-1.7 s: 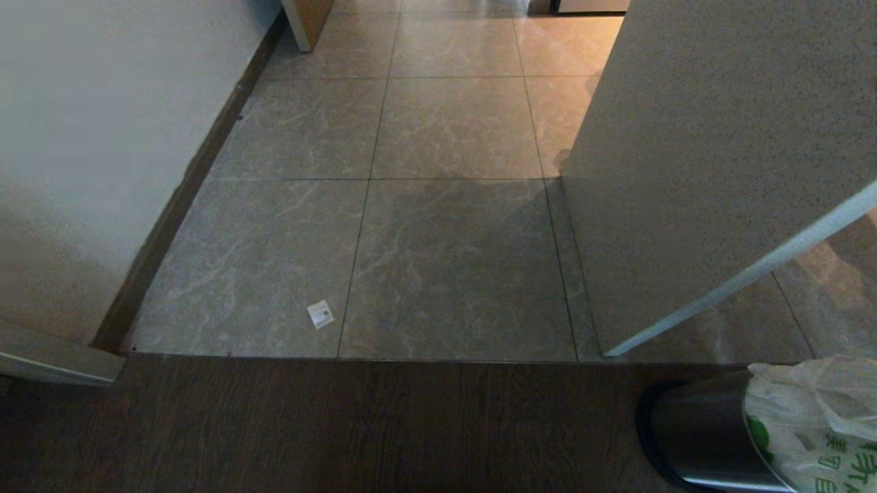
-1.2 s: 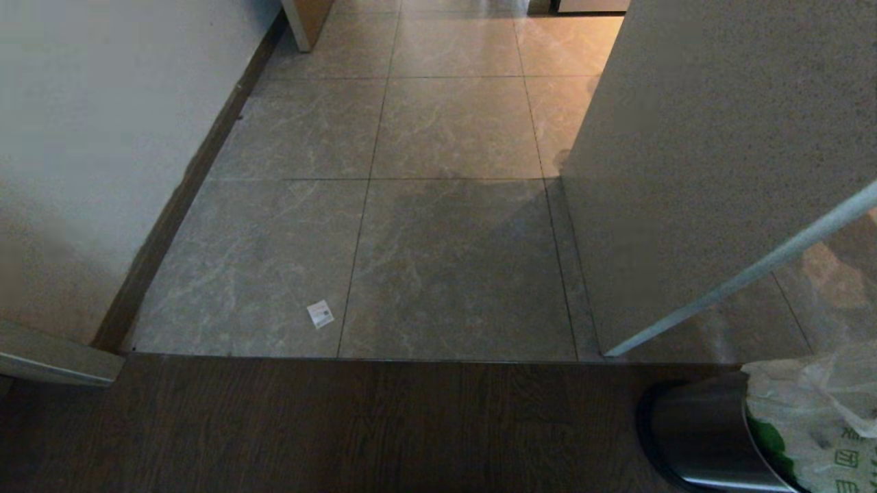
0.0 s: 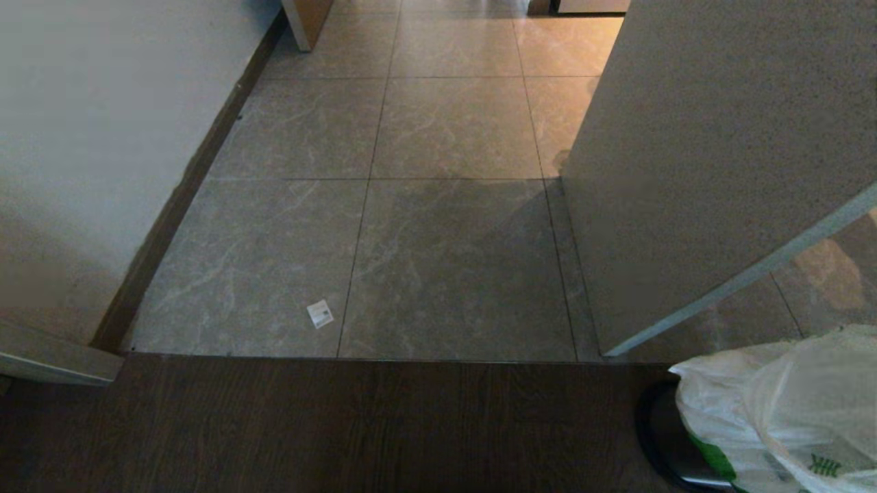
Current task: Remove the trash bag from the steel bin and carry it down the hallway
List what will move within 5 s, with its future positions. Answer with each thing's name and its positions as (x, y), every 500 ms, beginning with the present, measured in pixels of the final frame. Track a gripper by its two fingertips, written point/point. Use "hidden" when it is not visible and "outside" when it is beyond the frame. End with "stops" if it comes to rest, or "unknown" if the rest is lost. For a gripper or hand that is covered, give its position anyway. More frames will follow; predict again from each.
white plastic trash bag with green print: (793, 411) (797, 420) (800, 429) stops
robot's right gripper: (855, 432)/(858, 431) outside outside stops

